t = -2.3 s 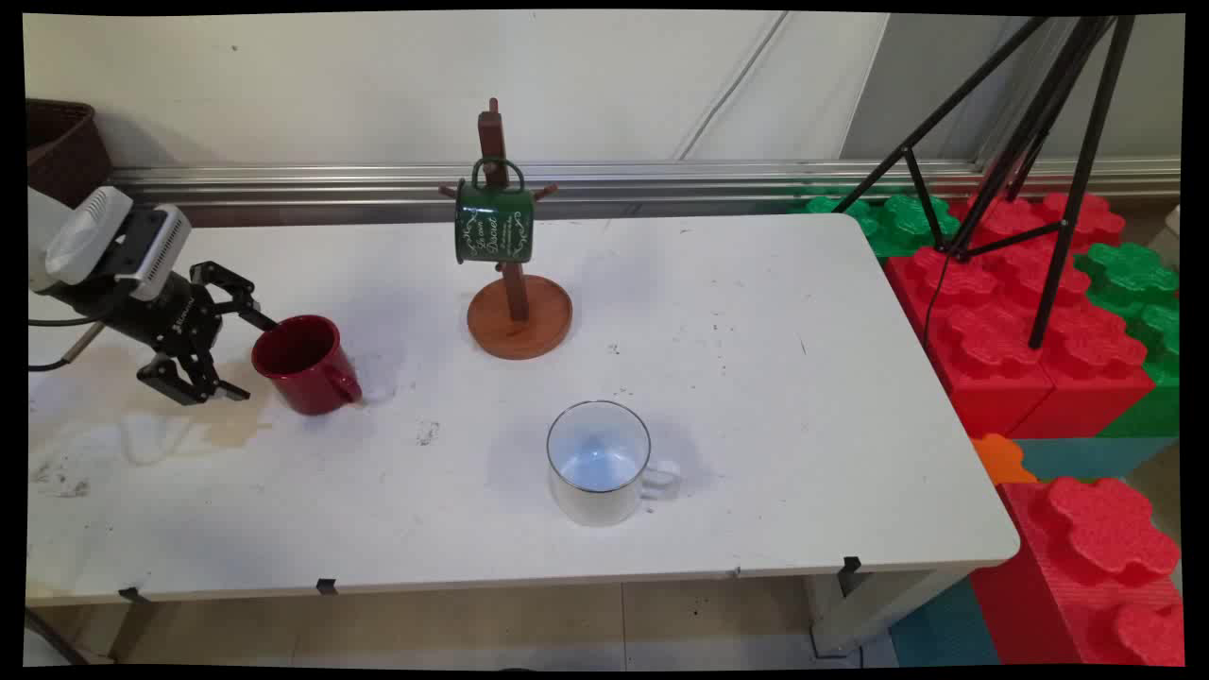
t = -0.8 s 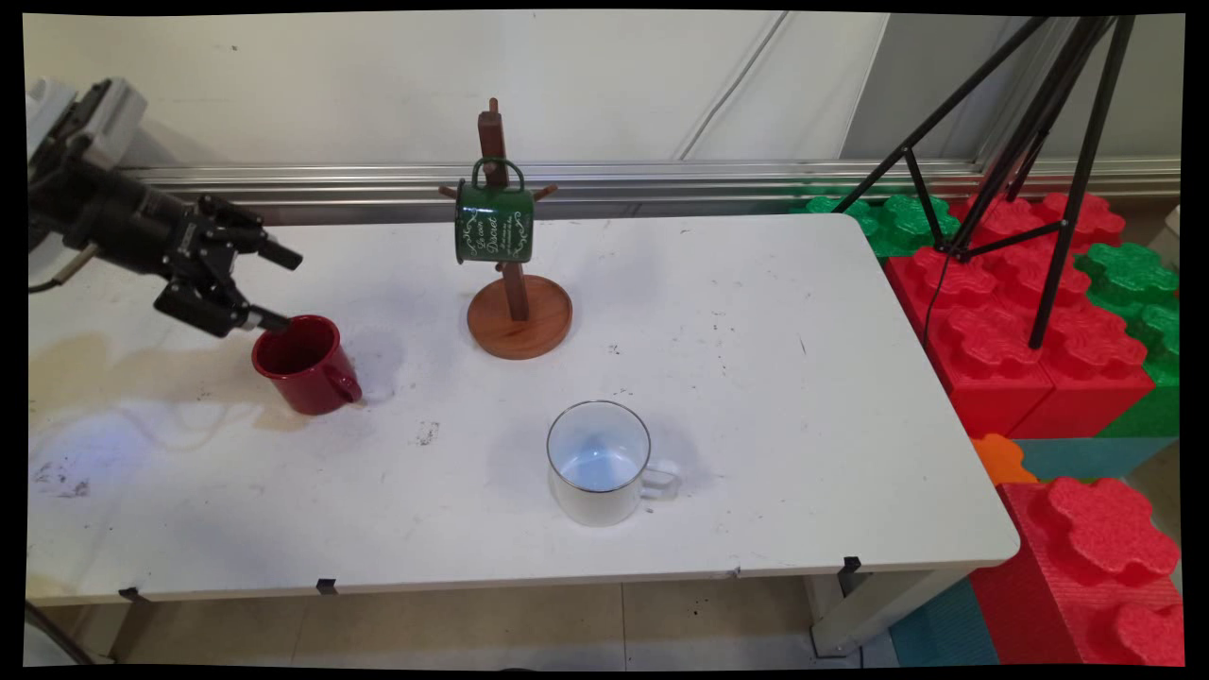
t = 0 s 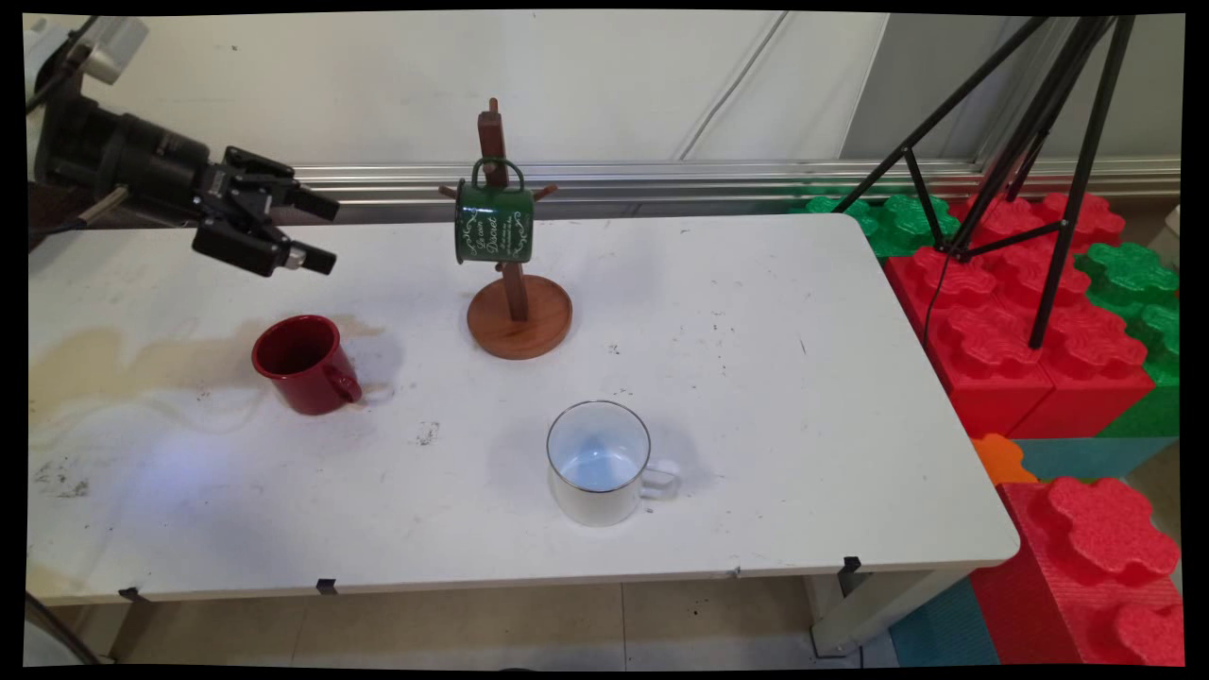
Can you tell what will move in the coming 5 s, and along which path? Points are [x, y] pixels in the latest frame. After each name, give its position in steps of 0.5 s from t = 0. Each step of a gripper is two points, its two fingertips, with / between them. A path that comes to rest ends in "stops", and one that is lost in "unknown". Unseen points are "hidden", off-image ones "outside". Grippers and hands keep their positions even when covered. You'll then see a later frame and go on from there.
black two-finger gripper: [332, 264]/[336, 210] [377, 240]/[375, 194] [419, 239]/[415, 199] [460, 240]/[454, 205] [485, 241]/[478, 210] [492, 242]/[487, 215] [490, 233]/[488, 223] [491, 229]/[489, 221] [492, 234]/[490, 225] stops

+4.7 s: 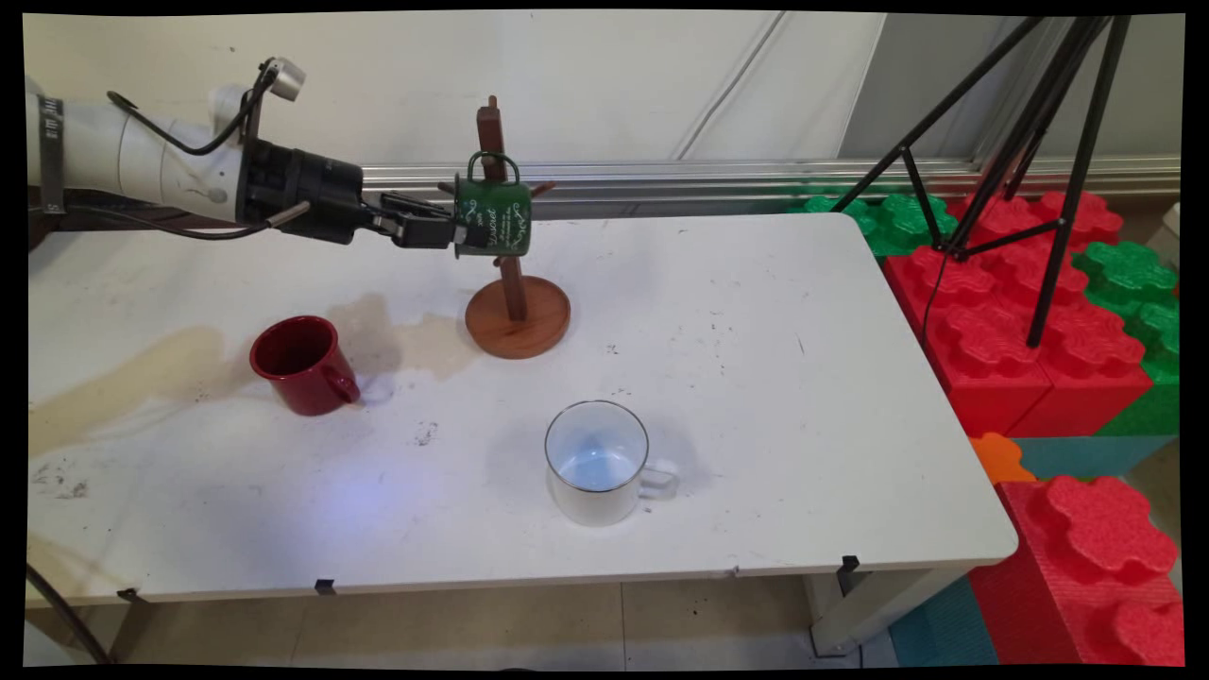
green mug with white lettering: [493, 213] [491, 219] [493, 221] [488, 227] [475, 241] [444, 258] [396, 268] [355, 261] [319, 242] [304, 235] [308, 246]
black two-finger gripper: [489, 236]/[489, 227] [486, 243]/[486, 232] [486, 242]/[486, 232] [481, 248]/[481, 237] [465, 264]/[466, 253] [431, 285]/[434, 272] [380, 296]/[385, 282] [336, 287]/[341, 275] [300, 268]/[306, 257] [287, 259]/[293, 250] [293, 268]/[299, 259]

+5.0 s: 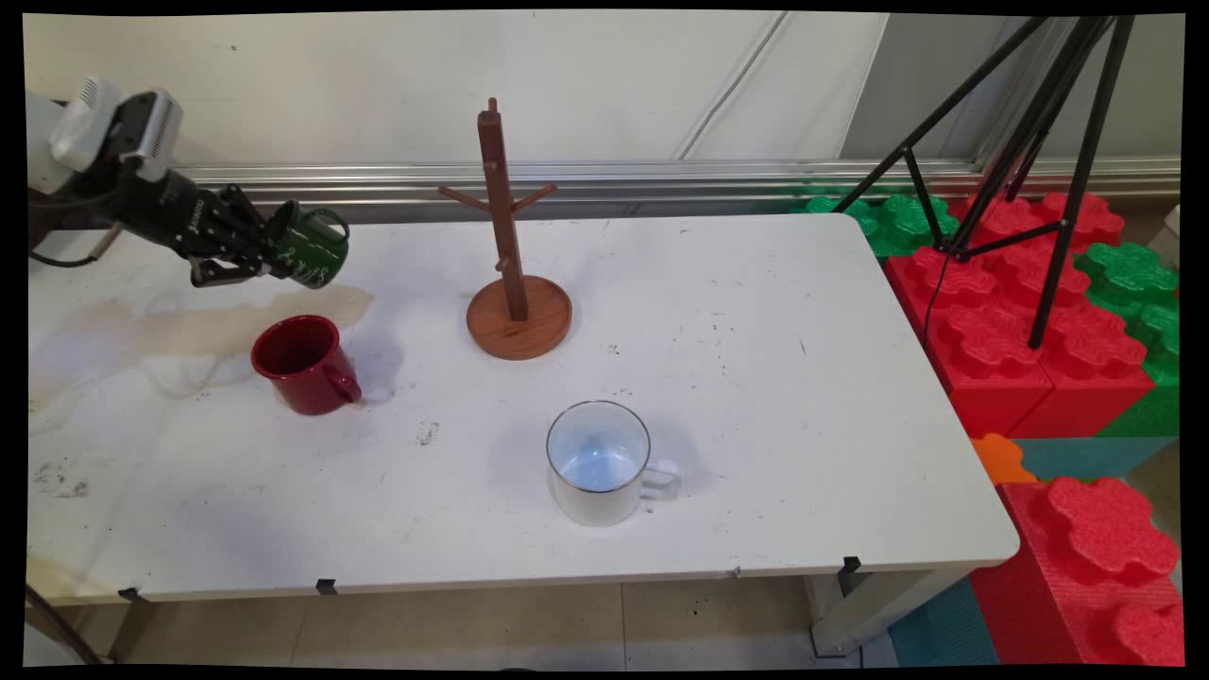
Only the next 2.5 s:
green mug with white lettering: [308, 246] [321, 256] [330, 262] [336, 269] [339, 279] [340, 285]
black two-finger gripper: [293, 268]/[299, 259] [306, 278]/[312, 269] [315, 282]/[320, 275] [321, 288]/[327, 280] [320, 298]/[330, 281] [317, 306]/[331, 280]

